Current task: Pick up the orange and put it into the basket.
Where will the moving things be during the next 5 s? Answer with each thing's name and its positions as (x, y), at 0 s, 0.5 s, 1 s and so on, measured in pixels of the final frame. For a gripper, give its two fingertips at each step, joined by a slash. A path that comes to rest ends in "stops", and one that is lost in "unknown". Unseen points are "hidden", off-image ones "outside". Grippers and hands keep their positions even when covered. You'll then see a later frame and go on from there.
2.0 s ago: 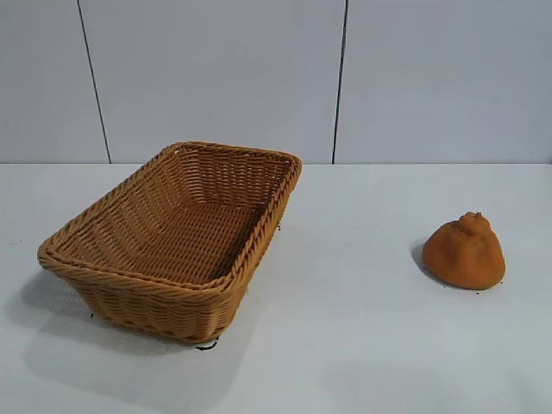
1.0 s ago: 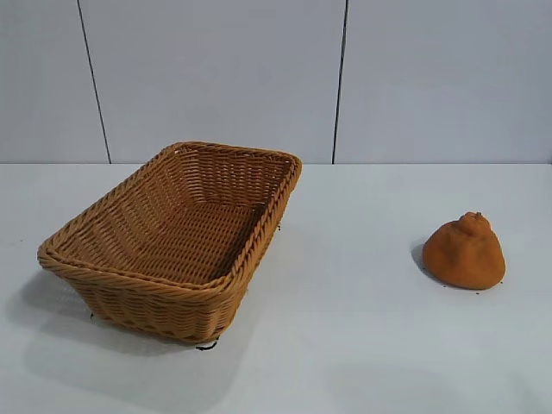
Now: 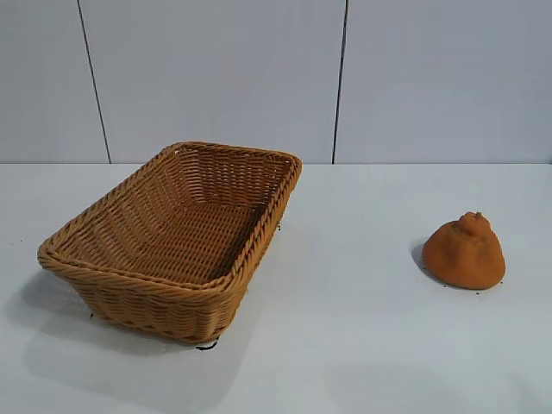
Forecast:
brown wicker basket: (174, 241) (174, 241) (174, 241) (174, 241) (174, 241) (174, 241) (174, 241) (174, 241) (178, 238) (165, 212) (185, 184)
left gripper: outside outside outside (118, 103)/(0, 168) (130, 153)/(9, 227) (149, 217)/(63, 299) (151, 258)/(86, 334) (147, 276)/(110, 336) (145, 290)/(131, 329) (119, 245)/(108, 278) (100, 205)/(84, 217)

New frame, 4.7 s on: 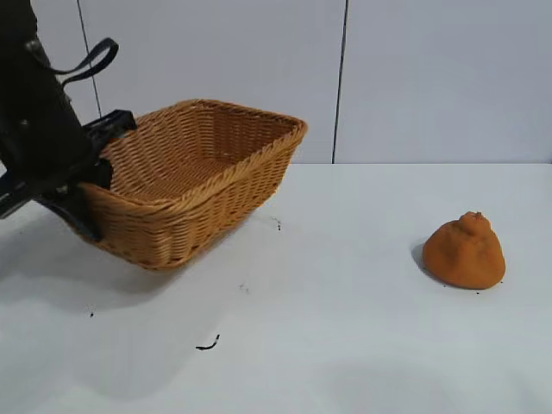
brown wicker basket: (172, 181) (192, 185) (204, 206) (210, 245) (211, 252) stops
left gripper: (107, 210)/(97, 239) (97, 202)/(76, 205) (97, 217)/(71, 206) (110, 255)/(82, 243) (134, 243)/(68, 245) (129, 177)/(42, 189) (57, 91)/(11, 99) (0, 55)/(0, 64) outside outside outside

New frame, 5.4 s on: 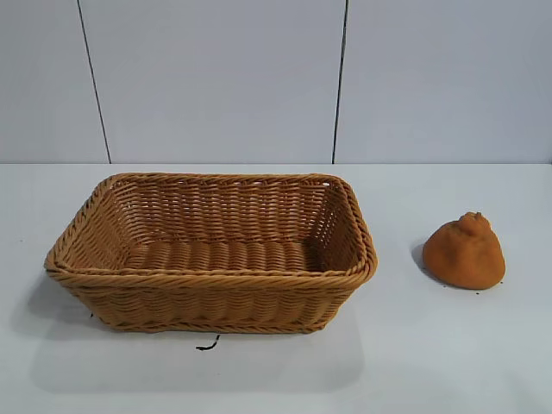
orange with knobbed top: (464, 253) (464, 253) (464, 253) (464, 253) (465, 251) (471, 219) (444, 154) (332, 175) (219, 197) (217, 245) (217, 251)
right gripper: outside outside outside (486, 155)/(550, 163) (456, 234)/(524, 238) (472, 223)/(503, 213) (445, 157)/(474, 143) (334, 180)/(360, 163) (222, 203)/(246, 183) (208, 220)/(250, 203) (188, 164)/(267, 151)

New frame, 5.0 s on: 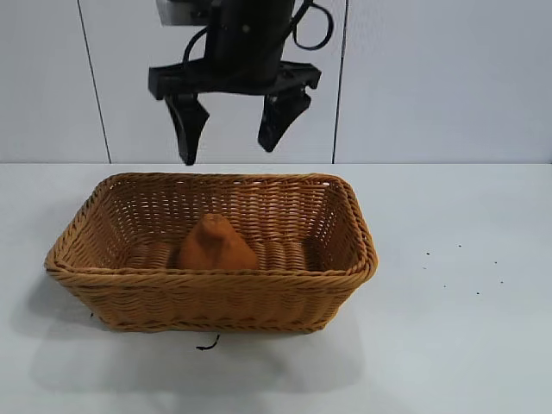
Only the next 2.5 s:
right gripper: (188, 164)/(267, 151) (326, 125)/(397, 122) (442, 126)/(513, 131) (486, 155)/(550, 161) outside outside

